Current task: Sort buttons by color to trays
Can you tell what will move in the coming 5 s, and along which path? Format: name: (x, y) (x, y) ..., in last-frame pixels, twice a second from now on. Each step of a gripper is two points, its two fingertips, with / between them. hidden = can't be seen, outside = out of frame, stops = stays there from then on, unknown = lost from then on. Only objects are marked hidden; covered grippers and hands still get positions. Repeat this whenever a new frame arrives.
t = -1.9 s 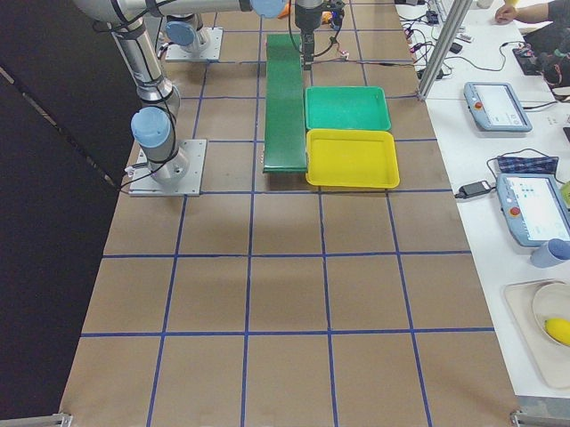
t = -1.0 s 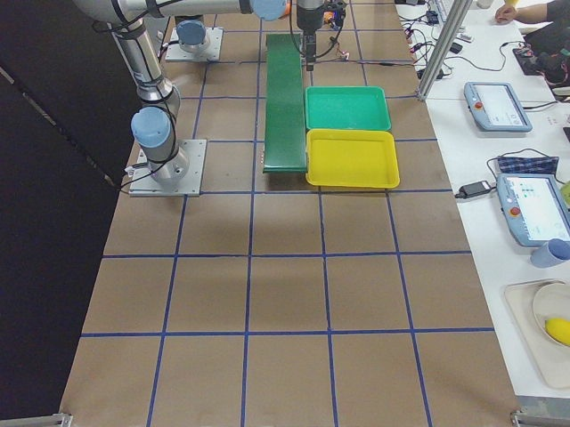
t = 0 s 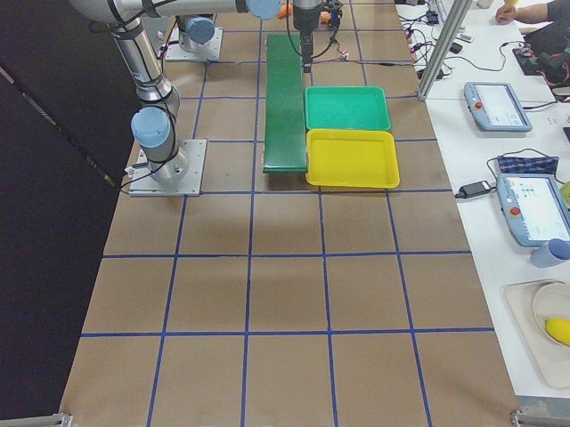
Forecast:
orange cylinder: (326, 16) hidden hidden hidden hidden hidden hidden hidden hidden (284, 32) (283, 37)
robot's left gripper: outside outside/(320, 6) (330, 8)/(320, 14) (329, 10)/(319, 16) (329, 12)/(319, 18) (328, 14)/(318, 20) (326, 11)/(318, 17) (318, 3)/(315, 11) (305, 11)/(307, 20) (287, 25)/(290, 34) (284, 30)/(284, 39)

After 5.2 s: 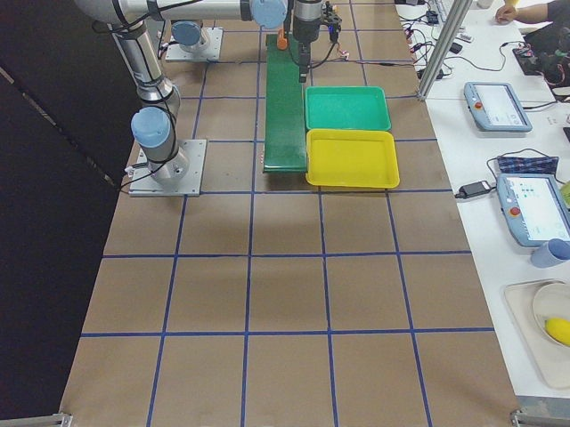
robot's left gripper: (285, 29)/(285, 39) (295, 18)/(296, 27) (311, 6)/(314, 15) (326, 6)/(325, 14) (335, 15)/(328, 22) (336, 20)/(327, 27) (333, 24)/(328, 28) (327, 17)/(325, 20) (310, 22)/(310, 25) (290, 33)/(291, 38) (284, 39)/(284, 43)
robot's right gripper: (302, 66)/(303, 82) (301, 67)/(302, 82) (291, 72)/(296, 88) (280, 82)/(289, 97) (274, 88)/(287, 102) (267, 93)/(283, 105) (264, 92)/(285, 102) (267, 101)/(289, 107) (268, 108)/(291, 113) (274, 116)/(296, 119) (275, 116)/(298, 120)

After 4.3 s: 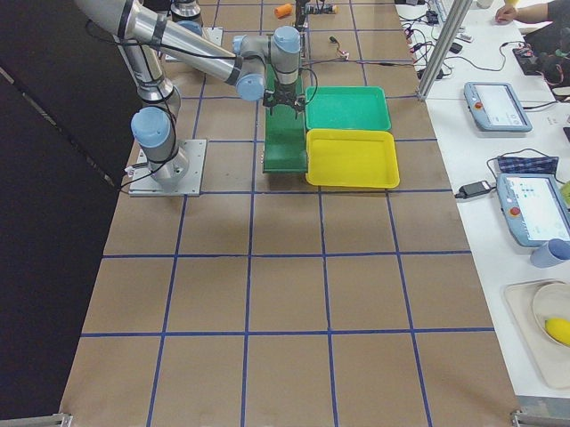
robot's left gripper: (294, 30)/(295, 34) (286, 37)/(287, 42) (283, 38)/(284, 45) (292, 24)/(293, 34) (301, 7)/(303, 15) outside/(317, 4) outside/(328, 5) (328, 5)/(327, 13) (329, 8)/(327, 15) (329, 3)/(329, 7) (319, 4)/(319, 8)
robot's right gripper: (273, 115)/(296, 118) (275, 116)/(297, 120) (275, 117)/(298, 120) (275, 117)/(298, 120) (276, 116)/(298, 119) (277, 114)/(299, 120) (279, 111)/(295, 123) (282, 109)/(294, 123) (285, 107)/(291, 123) (288, 105)/(291, 122) (289, 103)/(291, 120)

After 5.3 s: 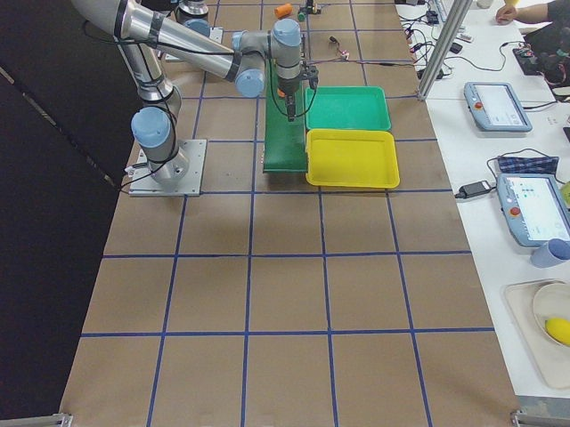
orange cylinder: (283, 87) (283, 89) (283, 92) (283, 94) (283, 98) (283, 101) (283, 104) (283, 107) (283, 111) (284, 114) (284, 117)
robot's left gripper: (305, 14)/(304, 18) (288, 31)/(288, 35) (284, 40)/(284, 45) (287, 30)/(287, 41) (300, 11)/(302, 21) outside/(312, 7) (315, 2)/(314, 11) (315, 7)/(313, 15) (315, 10)/(314, 15) (316, 7)/(316, 11) (302, 22)/(302, 26)
robot's right gripper: (289, 103)/(292, 120) (294, 99)/(296, 116) (294, 96)/(297, 113) (294, 95)/(297, 113) (293, 95)/(296, 112) (292, 94)/(295, 111) stops

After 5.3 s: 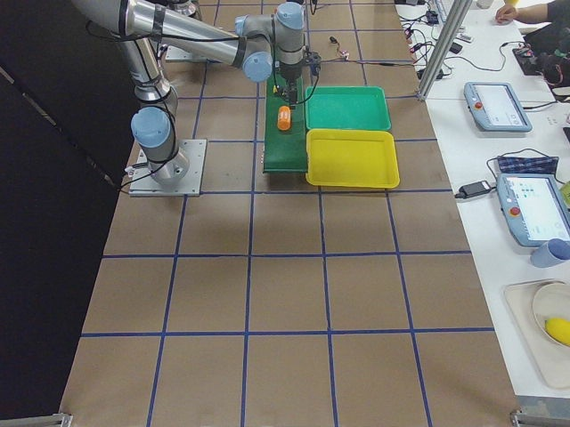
orange cylinder: (284, 118) (284, 121) (284, 124) (284, 127) (284, 131) (284, 134) (284, 137) (284, 140) (284, 144) (284, 147) (284, 150)
yellow push button: (281, 90) (281, 92) (281, 95) (281, 98) (281, 101) (281, 103) (281, 106) (282, 108) (283, 110) (289, 114) (304, 125)
robot's left gripper: (291, 29)/(291, 34) (288, 38)/(288, 43) (292, 28)/(295, 38) (304, 6)/(306, 15) (301, 3)/(301, 11) (304, 7)/(302, 14) (304, 9)/(302, 16) (301, 10)/(300, 18) (300, 13)/(299, 20) (299, 11)/(300, 17) (294, 15)/(295, 21)
robot's right gripper: (290, 92)/(292, 108) (290, 92)/(293, 109) (290, 92)/(292, 109) (290, 94)/(292, 111) (288, 96)/(290, 113) (286, 99)/(288, 115) (285, 99)/(286, 115) (287, 104)/(288, 120) (288, 110)/(289, 120) (297, 108)/(298, 115) (316, 111)/(318, 118)

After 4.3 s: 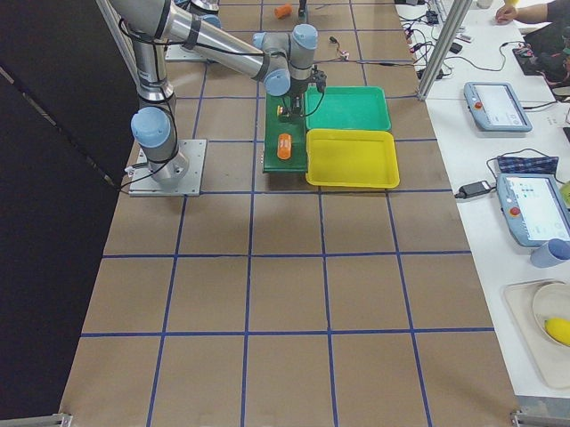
orange cylinder: (284, 146) (284, 149) (284, 152) (284, 156) (284, 159) (281, 182) (277, 206) stops
yellow push button: (284, 111) (300, 122) (315, 132) (330, 142) (334, 146) stops
yellow push button: hidden hidden hidden (284, 97) (284, 99) (284, 102) (284, 105) (284, 107) stops
robot's left gripper: (300, 12)/(300, 18) (296, 12)/(297, 18) (286, 26)/(286, 33) (283, 36)/(283, 44) (287, 37)/(288, 47) (293, 24)/(295, 34) (293, 4)/(295, 13) outside/(293, 7) (289, 5)/(292, 13) (283, 8)/(286, 16) (280, 10)/(283, 16)
robot's right gripper: (291, 111)/(292, 118) (310, 107)/(312, 114) (327, 121)/(329, 129) (333, 132)/(335, 140) (331, 125)/(335, 141) (321, 111)/(324, 127) (303, 96)/(305, 111) (288, 99)/(290, 112) (283, 102)/(284, 115) (282, 107)/(283, 118) (291, 106)/(292, 113)

